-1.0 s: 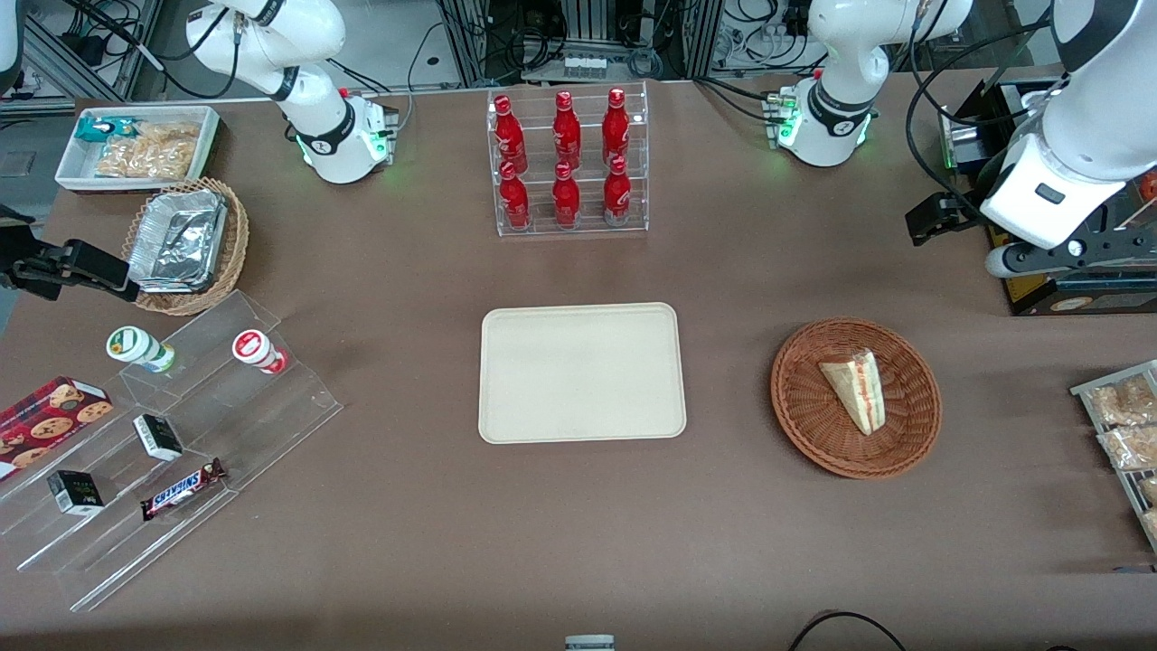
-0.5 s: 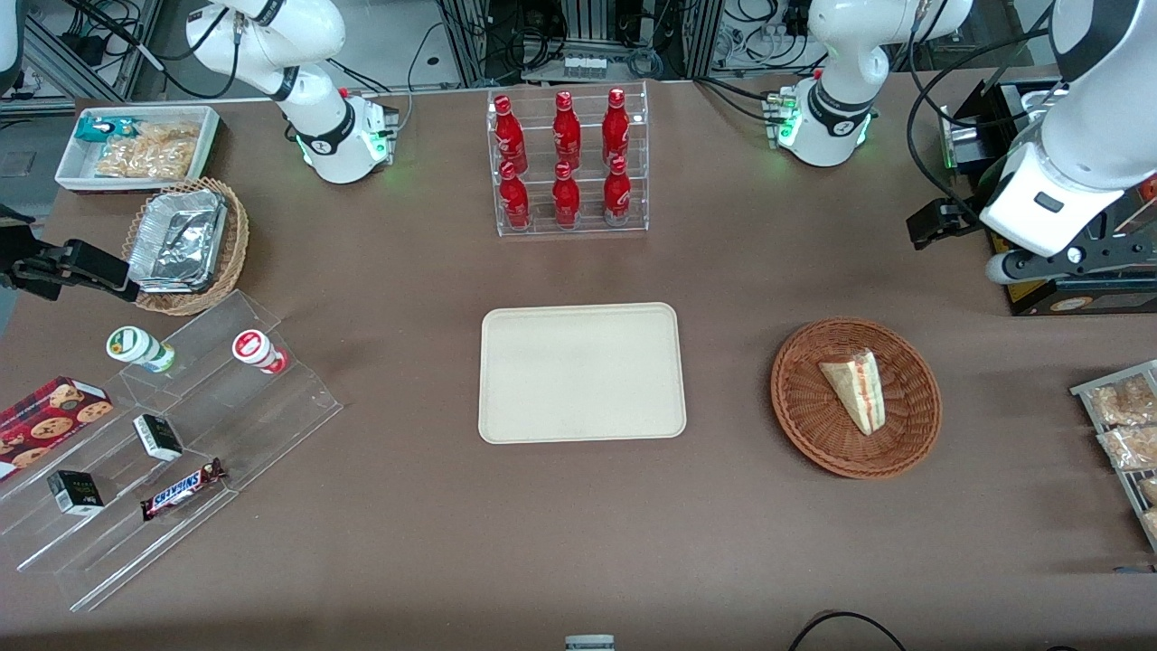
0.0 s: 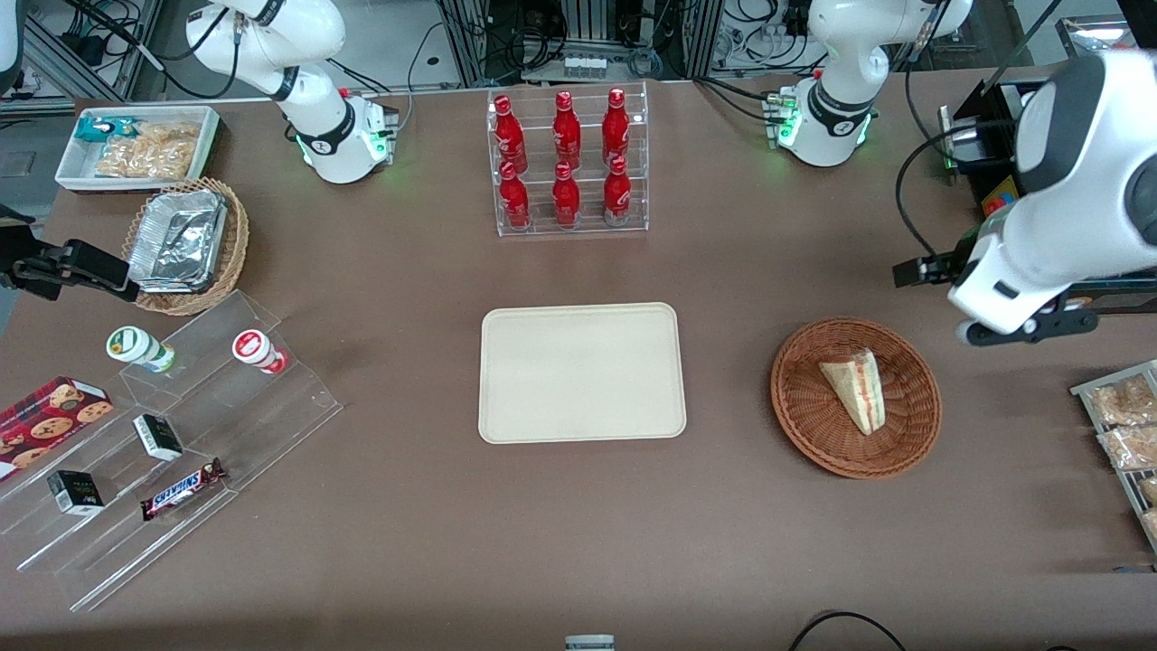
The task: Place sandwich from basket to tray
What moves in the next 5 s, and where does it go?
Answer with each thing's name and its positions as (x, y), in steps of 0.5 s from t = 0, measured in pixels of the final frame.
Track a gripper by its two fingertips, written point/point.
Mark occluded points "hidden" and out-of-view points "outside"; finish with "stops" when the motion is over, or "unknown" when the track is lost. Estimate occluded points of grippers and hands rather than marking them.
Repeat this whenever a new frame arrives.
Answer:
wrapped triangular sandwich: (855, 387) (855, 387) (855, 387) (855, 387) (855, 390) (855, 392) (847, 393) (775, 383) (702, 374) (630, 362) (593, 354)
gripper: (904, 281)/(973, 270) (862, 329)/(921, 321) (841, 344)/(893, 332) (832, 364)/(882, 351) (824, 371)/(870, 357) (836, 370)/(861, 362) (848, 375)/(856, 372) (823, 361)/(831, 359) (717, 345)/(725, 344) (617, 327)/(625, 327) (587, 320)/(595, 320)

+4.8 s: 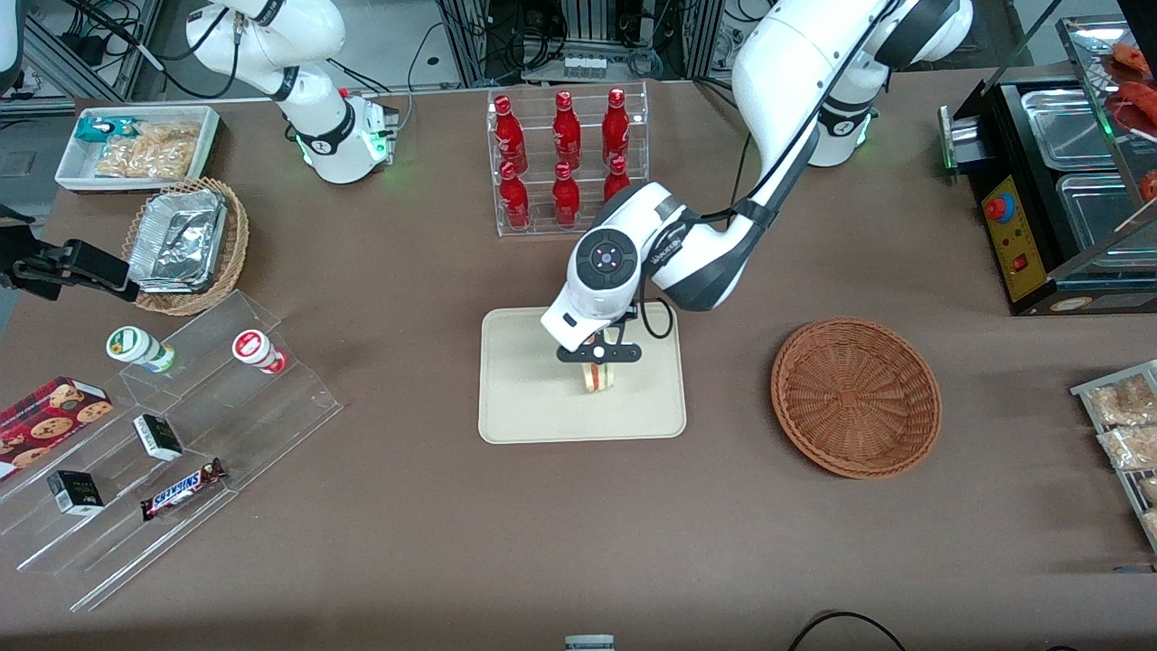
gripper: (590, 321)/(597, 321) (581, 324)/(590, 324) (568, 329)/(602, 329) (564, 342)/(615, 340) (647, 347)/(706, 338) (807, 316)/(875, 309) (901, 266)/(972, 258) (916, 239)/(987, 231) (915, 232)/(988, 225) (912, 234)/(984, 227) (927, 249)/(999, 242)

